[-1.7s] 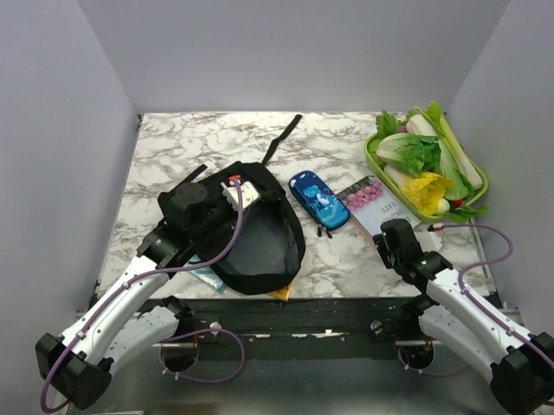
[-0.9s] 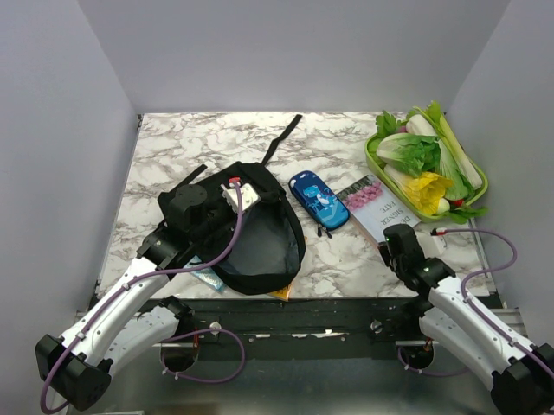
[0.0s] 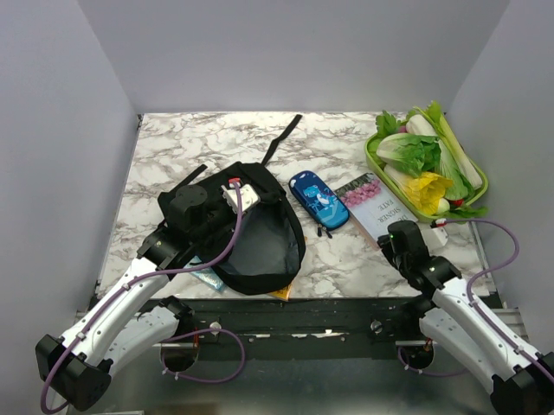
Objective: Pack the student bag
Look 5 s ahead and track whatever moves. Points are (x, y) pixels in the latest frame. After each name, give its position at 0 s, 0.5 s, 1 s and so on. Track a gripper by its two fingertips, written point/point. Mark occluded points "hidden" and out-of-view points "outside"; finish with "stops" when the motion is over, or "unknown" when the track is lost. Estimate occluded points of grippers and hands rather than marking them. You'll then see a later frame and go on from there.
blue pencil case: (319, 200) (319, 200) (318, 200) (315, 203) (313, 205) (313, 205) (313, 205) (313, 205) (311, 204) (304, 201) (301, 200)
pink and white floral book: (377, 208) (377, 208) (376, 208) (373, 204) (372, 210) (373, 239) (371, 266) (368, 265) (361, 261) (345, 255) (342, 248)
robot's right gripper: (382, 237)/(387, 246) (385, 241)/(388, 244) (384, 238)/(387, 242) (384, 235)/(384, 235) (388, 197)/(388, 197) (380, 153)/(380, 153) (358, 195)/(385, 203) (381, 244)/(406, 262) (366, 244)/(384, 263) (362, 242)/(373, 254) (366, 250)/(366, 250)

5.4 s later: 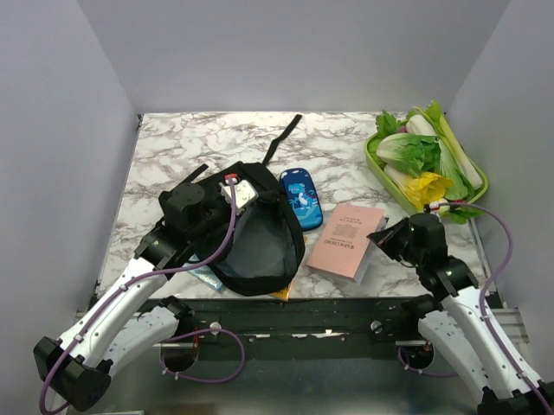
black backpack: (235, 227) (237, 228) (238, 226) (240, 218) (242, 211) (230, 199) (227, 200) (236, 211) (239, 217) stops
pink and white floral book: (347, 243) (344, 219) (319, 222) (287, 238) (268, 226) (255, 209) (251, 212) (257, 227) (256, 233) (250, 233) (248, 233)
robot's left gripper: (251, 199)/(251, 199) (250, 195)/(250, 195) (256, 191)/(256, 191) (257, 170)/(257, 170) (260, 178)/(260, 178) (257, 183)/(257, 183) (255, 185)/(255, 185) (257, 188)/(257, 188) (257, 189)/(257, 189) (257, 190)/(258, 192) (246, 213)/(260, 242)
robot's right gripper: (371, 235)/(371, 235) (365, 211)/(365, 211) (346, 206)/(346, 206) (309, 223)/(309, 223) (285, 202)/(285, 202) (269, 183)/(269, 183) (258, 185)/(273, 198) (278, 208)/(301, 216) (274, 215)/(295, 226) (265, 222)/(276, 229) (264, 219)/(274, 227)

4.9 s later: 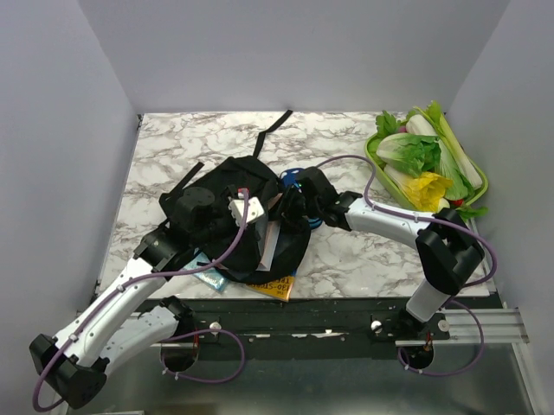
black backpack: (237, 220) (237, 220) (240, 219) (242, 217) (244, 215) (239, 211) (234, 213) (234, 212) (233, 215) (227, 213) (224, 212)
pink and white floral book: (248, 233) (248, 233) (252, 227) (256, 222) (261, 213) (242, 207) (235, 215) (245, 215) (247, 220) (240, 218) hidden
robot's left gripper: (245, 206)/(260, 235) (254, 228)/(269, 256) (255, 236)/(257, 238) (251, 205)/(251, 205) (245, 188)/(245, 188) (249, 185)/(249, 185) (235, 183)/(235, 183) (228, 177)/(228, 177) (224, 179)/(224, 179) (211, 169)/(211, 169) (197, 171)/(197, 171)
robot's right gripper: (264, 220)/(274, 227) (264, 219)/(274, 226) (265, 216)/(275, 223) (269, 216)/(278, 223) (284, 193)/(291, 202) (257, 181)/(265, 190) (244, 200)/(261, 211) (272, 207)/(289, 215) (317, 251)/(335, 257) (299, 253)/(314, 258) (289, 251)/(305, 256)

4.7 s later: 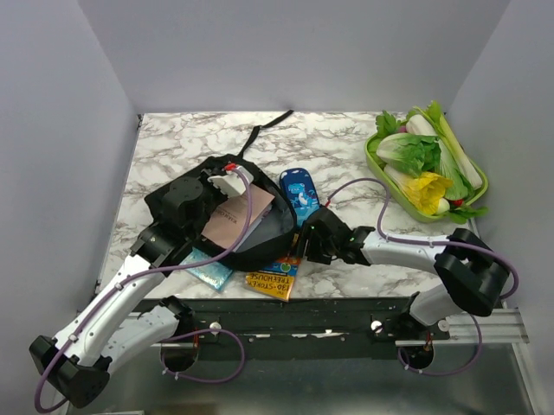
black backpack: (224, 212) (224, 212) (224, 211) (223, 211) (223, 210) (222, 207) (220, 205) (218, 203) stops
yellow Treehouse book: (275, 264) (275, 264) (275, 264) (275, 264) (275, 264) (278, 262) (283, 260) (288, 258) (296, 257) (306, 257) (313, 259)
robot's left gripper: (209, 172)/(209, 172) (189, 153)/(214, 171) (240, 221)/(244, 254) (248, 271)/(243, 293) (243, 277)/(239, 288) (249, 270)/(246, 282) (257, 273)/(255, 283) (268, 270)/(266, 279) (283, 218)/(286, 248) (261, 207)/(269, 234) (256, 200)/(269, 224)
robot's right gripper: (292, 252)/(308, 257) (289, 251)/(304, 256) (289, 250)/(303, 255) (292, 249)/(302, 253) (292, 250)/(302, 254) (289, 249)/(299, 253) (292, 253)/(300, 257) (286, 257)/(288, 258) (304, 263)/(307, 264) (311, 262)/(314, 262) (317, 264)/(321, 264)

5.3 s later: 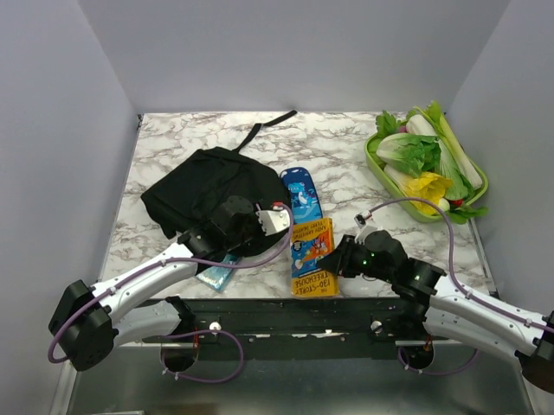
pink and white floral book: hidden hidden (237, 208) (235, 208) (232, 208) (224, 206) (218, 204) (218, 204) (215, 203) hidden hidden
yellow Treehouse book: (313, 259) (310, 246) (294, 218) (273, 207) (251, 197) (238, 195) (231, 195) (233, 195) (223, 191) hidden hidden
robot's left gripper: (257, 211)/(264, 227) (261, 211)/(261, 211) (255, 177)/(255, 177) (249, 179)/(249, 179) (247, 182)/(247, 182) (241, 184)/(241, 184) (235, 177)/(235, 177) (236, 177)/(236, 177) (236, 176)/(236, 176) (223, 181)/(242, 202) (197, 222)/(206, 243)
robot's right gripper: (317, 263)/(321, 263) (314, 250)/(318, 251) (300, 224)/(304, 224) (274, 218)/(277, 220) (255, 195)/(257, 198) (223, 188)/(238, 197) (240, 197)/(249, 200) (254, 205)/(254, 205) (237, 199)/(237, 199) (273, 222)/(285, 223) (259, 257)/(270, 254)

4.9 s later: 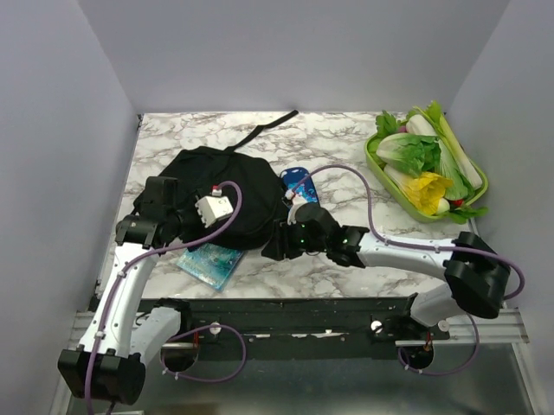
black backpack: (212, 198) (209, 196) (212, 172) (213, 171) stops
teal book: (219, 252) (219, 252) (219, 252) (223, 252) (227, 253) (238, 253) (240, 252) (243, 252) (240, 246) (243, 245) (253, 254)
robot's left gripper: (200, 214)/(210, 236) (192, 236)/(199, 252) (193, 202)/(203, 215) (184, 219)/(193, 234) (191, 229)/(198, 245) (211, 243)/(215, 261) (213, 243)/(218, 260) (213, 245)/(219, 261) (212, 248)/(219, 263) (219, 253)/(225, 264) (228, 248)/(234, 260)
robot's right gripper: (263, 252)/(273, 249) (242, 242)/(253, 238) (253, 214)/(266, 213) (262, 237)/(284, 237) (248, 254)/(269, 256) (251, 254)/(270, 261) (255, 256)/(271, 263) (257, 251)/(270, 257) (248, 232)/(255, 237) (247, 231)/(252, 240) (256, 248)/(260, 258)

